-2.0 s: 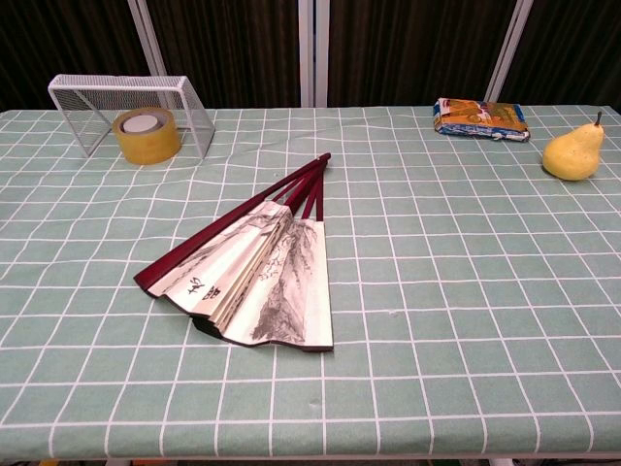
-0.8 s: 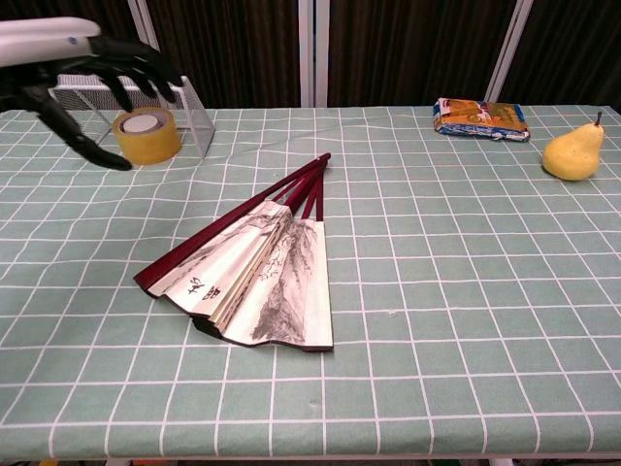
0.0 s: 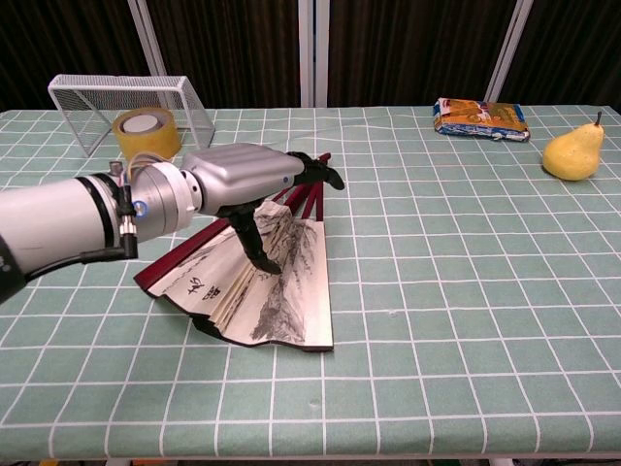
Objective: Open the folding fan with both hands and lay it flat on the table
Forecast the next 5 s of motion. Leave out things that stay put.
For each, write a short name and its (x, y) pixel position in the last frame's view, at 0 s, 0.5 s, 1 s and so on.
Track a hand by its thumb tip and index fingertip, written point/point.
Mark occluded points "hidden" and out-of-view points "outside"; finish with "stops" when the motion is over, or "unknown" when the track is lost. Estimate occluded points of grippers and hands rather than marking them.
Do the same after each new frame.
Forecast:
paper folding fan with dark red ribs: (254, 266) (231, 255) (195, 235) (195, 235) (195, 241) (190, 250) (182, 253) (164, 226) (169, 137) (218, 49) (242, 56)
left robot hand: (278, 271)/(342, 186) (234, 266)/(291, 189) (185, 236)/(231, 160) (242, 191)/(263, 142) (254, 210)/(272, 177) (255, 206)/(269, 188) (245, 206)/(257, 190) (239, 170)/(244, 152) (221, 64)/(224, 55) outside outside
right robot hand: outside outside outside outside outside outside outside outside outside (511, 122)/(465, 39) (387, 101)/(368, 26)

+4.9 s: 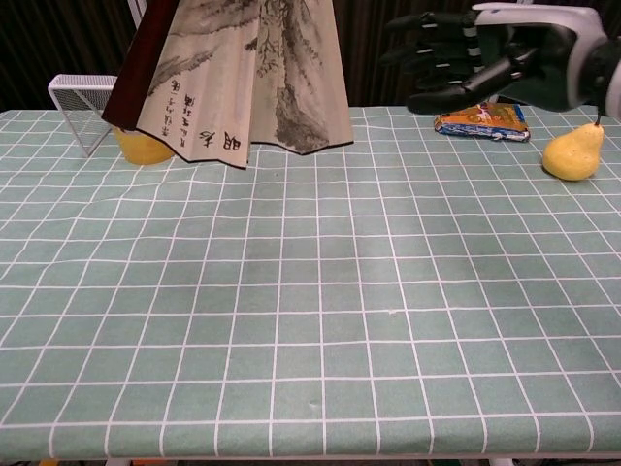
paper folding fan with dark red ribs: (238, 54) (257, 60) (256, 52) (295, 53) (313, 57) (305, 47) (313, 63) (314, 69) (324, 98) (330, 178) (331, 217)
left robot hand: outside outside outside outside (187, 30)/(165, 6) (158, 32)/(152, 10) (154, 61)/(152, 36) (162, 79)/(168, 51) (179, 107)/(192, 76) (191, 199)/(238, 112) (207, 242)/(260, 146)
right robot hand: (409, 104)/(387, 26) (295, 88)/(291, 23) (295, 55)/(301, 35) (325, 36)/(336, 15) (386, 9)/(400, 2) (461, 1)/(472, 0) (484, 10)/(496, 0) (491, 33)/(498, 4) (486, 90)/(455, 38) (490, 188)/(425, 113) (517, 263)/(443, 161)

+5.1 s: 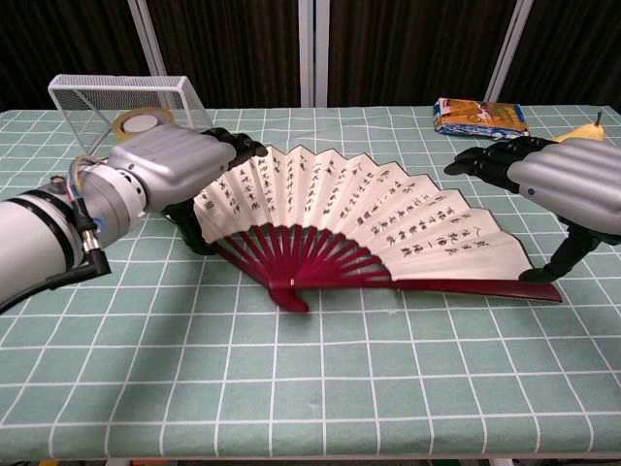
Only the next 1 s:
left robot hand: (211, 250)/(265, 152) (181, 196)/(221, 91) outside
right robot hand: (522, 278)/(446, 171) (562, 216)/(501, 104) outside

